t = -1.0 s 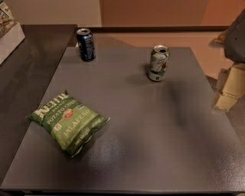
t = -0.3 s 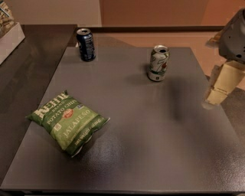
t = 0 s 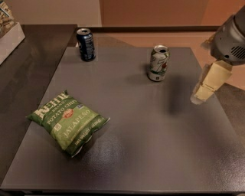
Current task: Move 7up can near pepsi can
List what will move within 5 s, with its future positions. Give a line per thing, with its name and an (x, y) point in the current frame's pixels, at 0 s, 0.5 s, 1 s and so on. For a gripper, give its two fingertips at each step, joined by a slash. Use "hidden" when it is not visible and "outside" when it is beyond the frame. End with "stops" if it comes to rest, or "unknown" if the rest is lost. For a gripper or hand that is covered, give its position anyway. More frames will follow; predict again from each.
white and green 7up can: (158, 63) (158, 63) (158, 63) (158, 63) (158, 63) (159, 62) (160, 59) (152, 54) (139, 49) (126, 47) (117, 47)
robot gripper with tan fingers: (196, 101)/(203, 45) (181, 92)/(195, 47) (167, 83)/(188, 48) (158, 79)/(176, 49) (154, 75)/(167, 51) (153, 70)/(163, 53) (157, 63)/(162, 53) (149, 58)/(155, 48) (137, 52)/(142, 43) (124, 50)/(129, 41) (115, 50)/(120, 41)

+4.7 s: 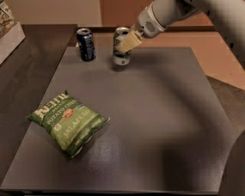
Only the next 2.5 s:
white and green 7up can: (122, 46) (115, 48) (108, 49) (105, 50) (103, 51) (101, 52)
robot gripper with tan fingers: (119, 49)/(125, 40) (113, 51)/(118, 42) (106, 52)/(111, 43) (103, 53)/(108, 44) (100, 54)/(105, 45) (98, 55)/(104, 46)

